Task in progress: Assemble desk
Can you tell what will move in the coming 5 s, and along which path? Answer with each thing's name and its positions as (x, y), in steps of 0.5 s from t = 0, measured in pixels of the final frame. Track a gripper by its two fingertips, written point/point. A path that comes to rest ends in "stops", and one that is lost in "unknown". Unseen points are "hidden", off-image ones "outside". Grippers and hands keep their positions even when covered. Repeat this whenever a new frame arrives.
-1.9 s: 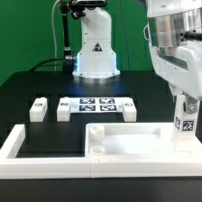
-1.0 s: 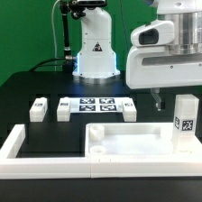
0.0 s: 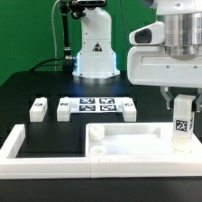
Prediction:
white table leg: (183, 124) (184, 124) (184, 125) (185, 125) (184, 125) (184, 125) (186, 124) (188, 125) (187, 125) stops
gripper: (177, 109)/(193, 110) (179, 106)/(187, 110) (177, 106)/(190, 112) (169, 109)/outside (169, 112)/outside (177, 111)/(195, 111) (180, 107)/(193, 111) (183, 108)/(190, 114) (174, 106)/(193, 119) (169, 108)/(200, 117) (169, 113)/outside

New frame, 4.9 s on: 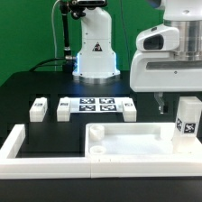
white table leg: (187, 125) (186, 126) (184, 126) (182, 126) (182, 126) (181, 126) (181, 125) (181, 125) (181, 125) (179, 125) (177, 125)
white square tabletop: (141, 142) (141, 142) (141, 142) (139, 141) (138, 139) (137, 140) (137, 141) (137, 141) (137, 141) (136, 141) (134, 140)
gripper: (169, 112)/outside (176, 114)/(200, 113) (178, 113)/(195, 115) (181, 111)/(193, 116) (185, 112)/(189, 118) (186, 110)/(189, 121) (186, 109)/(189, 124) (181, 108)/(200, 120) (175, 110)/outside (165, 115)/(200, 116) (170, 116)/(188, 117)

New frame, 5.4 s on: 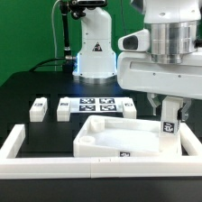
gripper: (163, 116)/(180, 118) (159, 115)/(184, 119) (161, 89)/(197, 91) (161, 91)/(197, 93) (149, 90)/(181, 91) (143, 93)/(175, 92) (130, 94)/(159, 93) (116, 102)/(143, 99) (117, 104)/(144, 101) (121, 108)/(147, 105) (119, 108)/(145, 106)

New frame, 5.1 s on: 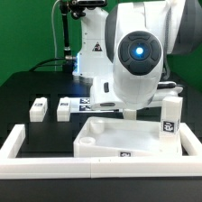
white table leg: (129, 110) (129, 110) (129, 110) (129, 110) (126, 102) (122, 93) (119, 90) (116, 75) (111, 88) (106, 92) (97, 97)
gripper: (119, 110)/(145, 108) (118, 111)/(144, 109) (118, 113)/(143, 112) (125, 113)/(136, 112) (124, 113)/(136, 112) (115, 88)/(127, 86) (113, 91)/(126, 89) (109, 62)/(124, 60) (102, 67)/(117, 65) (95, 65)/(111, 64) (88, 70)/(103, 69)

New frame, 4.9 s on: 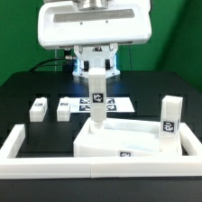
white table leg: (170, 124) (170, 124) (170, 124) (170, 124) (170, 124) (170, 123) (168, 121) (167, 121) (165, 122) stops
white square tabletop: (128, 139) (128, 139) (128, 139) (128, 139) (128, 139) (128, 139) (126, 138) (125, 138) (123, 139) stops
white table leg: (98, 98) (93, 97) (75, 102) (81, 104) (85, 108) (86, 110) (87, 112) (85, 114) (84, 115) stops
gripper: (89, 70)/(105, 69) (85, 69)/(101, 68) (68, 73)/(83, 74) (76, 75)/(91, 75) (78, 81)/(93, 81) (79, 83)/(94, 83) (81, 86)/(97, 86) (79, 89)/(94, 90) (74, 89)/(97, 90) (68, 89)/(103, 91) (74, 90)/(108, 89)

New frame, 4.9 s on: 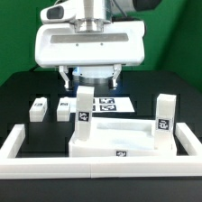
white table leg: (165, 122) (165, 122) (165, 122) (172, 122) (179, 120) stops
white square tabletop: (123, 139) (123, 139) (123, 139) (129, 139) (136, 139) (136, 140) stops
white table leg: (84, 115) (84, 115) (84, 115) (85, 115) (91, 116) (98, 118) (98, 119) (95, 119) (95, 120) (98, 121) (96, 121)
gripper: (71, 90)/(106, 91) (73, 101)/(107, 98) (68, 101)/(98, 99) (76, 101)/(91, 101) (83, 102)/(93, 104) (100, 103)/(104, 106) (96, 102)/(109, 107) (87, 103)/(116, 106) (84, 103)/(120, 102) (93, 103)/(108, 103) (96, 103)/(106, 105)

